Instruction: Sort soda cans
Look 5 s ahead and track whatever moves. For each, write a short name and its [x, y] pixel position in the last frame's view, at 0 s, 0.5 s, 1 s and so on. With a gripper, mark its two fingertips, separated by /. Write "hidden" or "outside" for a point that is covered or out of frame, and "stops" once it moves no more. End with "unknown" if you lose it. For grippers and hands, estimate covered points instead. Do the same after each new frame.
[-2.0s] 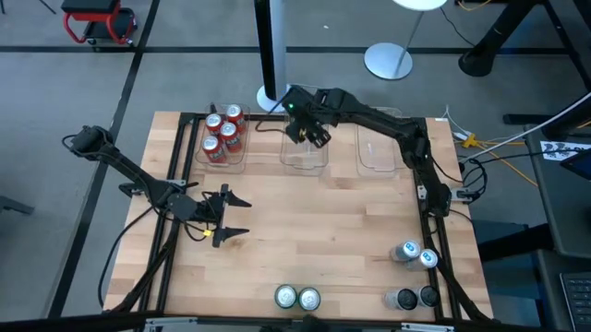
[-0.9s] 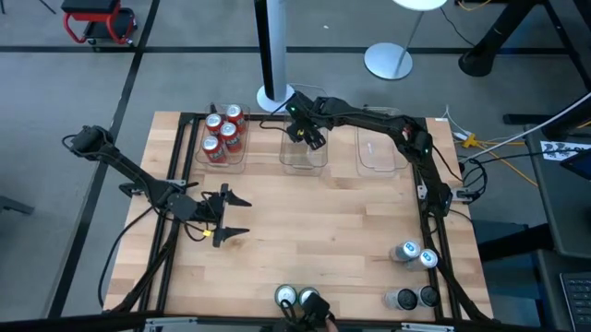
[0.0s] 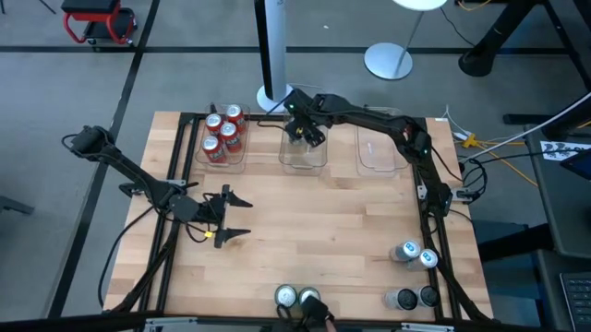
robot's right gripper: [302, 133]/[291, 115] [295, 161]/[276, 146] [310, 230]/[288, 217] [327, 281]/[306, 264] [324, 310]/[303, 292] [323, 310]/[301, 292] [322, 312]/[300, 295] [320, 314]/[298, 297] [318, 309]/[298, 290] stops

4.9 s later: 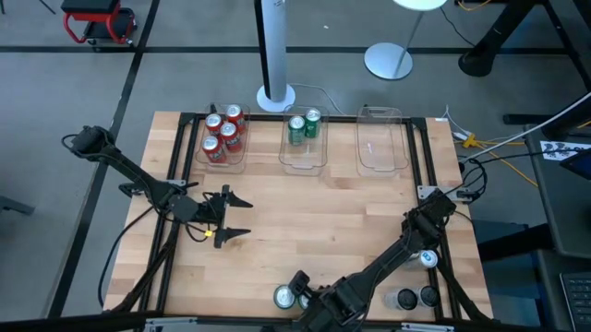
green soda can: [308, 298] [307, 298] [307, 297] [310, 296] [314, 292] [317, 266] hidden hidden [307, 145] [308, 139] [309, 139]
robot's right gripper: [316, 311]/[296, 292] [313, 309]/[294, 289] [314, 310]/[295, 291] [314, 306]/[299, 291] [319, 299]/[303, 285] [322, 271]/[306, 256] [317, 217]/[303, 201] [318, 168]/[306, 151] [317, 145]/[308, 127] stops

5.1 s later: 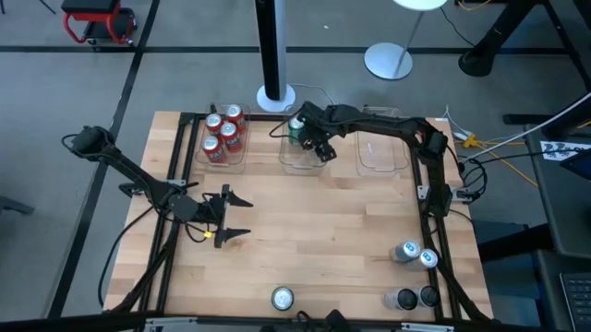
robot's right gripper: [314, 149]/[308, 131] [315, 147]/[308, 129] [314, 143]/[307, 125] [315, 144]/[308, 126] [320, 137]/[312, 117] [318, 160]/[306, 140] [294, 222]/[278, 204] [294, 276]/[273, 263] [300, 311]/[277, 301] [292, 311]/[270, 299] [291, 308]/[269, 293]

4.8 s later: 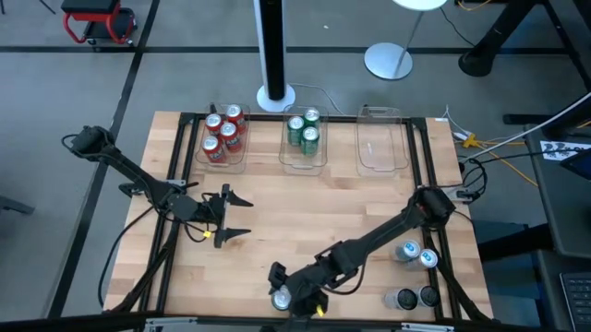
green soda can: [283, 298] [283, 298] [283, 299] [284, 300] [284, 286] [291, 248] [294, 213] [295, 180] [295, 147] stops
robot's right gripper: [291, 308]/[269, 294] [292, 309]/[270, 295] [291, 312]/[269, 298] [287, 312]/[269, 301] [287, 298]/[269, 287] [293, 258]/[276, 245] [293, 192]/[281, 175] [296, 154]/[288, 135] [293, 152]/[288, 134] [289, 157]/[285, 140] [288, 158]/[284, 139]

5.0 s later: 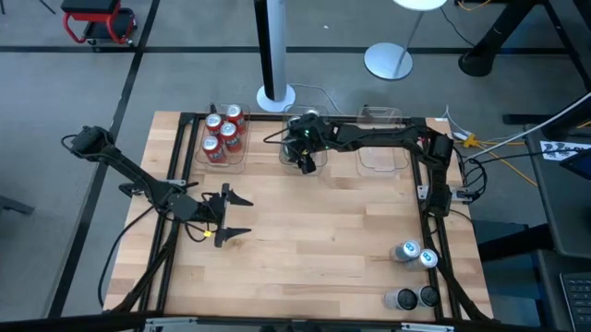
robot's right gripper: [288, 158]/[284, 139] [289, 156]/[285, 137] [290, 156]/[286, 136] [294, 158]/[286, 137] [328, 193]/[313, 172] [373, 222]/[355, 199] [388, 252]/[376, 225] [406, 268]/[401, 240] [411, 265]/[408, 237] [408, 270]/[403, 244] [408, 271]/[402, 245]

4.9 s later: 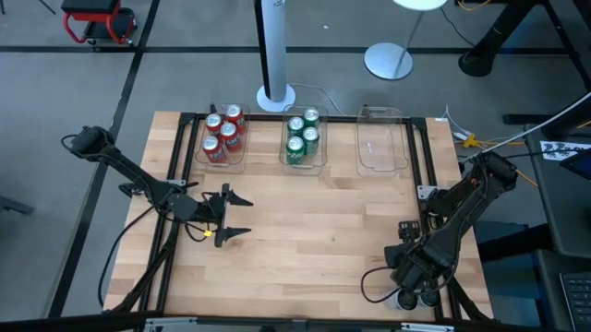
robot's left gripper: [253, 206]/[251, 229] [253, 206]/[251, 229] [253, 206]/[251, 229] [253, 206]/[251, 229] [253, 206]/[251, 229] [253, 206]/[251, 229] [253, 206]/[251, 229] [253, 206]/[251, 229] [253, 201]/[252, 225] [255, 188]/[257, 211] [255, 186]/[258, 209]
robot's right gripper: [409, 270]/[404, 244] [407, 268]/[401, 245] [408, 262]/[404, 246] [399, 246]/[396, 230] [378, 209]/[374, 194] [374, 160]/[371, 145] [385, 135]/[384, 120] [394, 133]/[394, 120] [392, 130]/[393, 117] stops

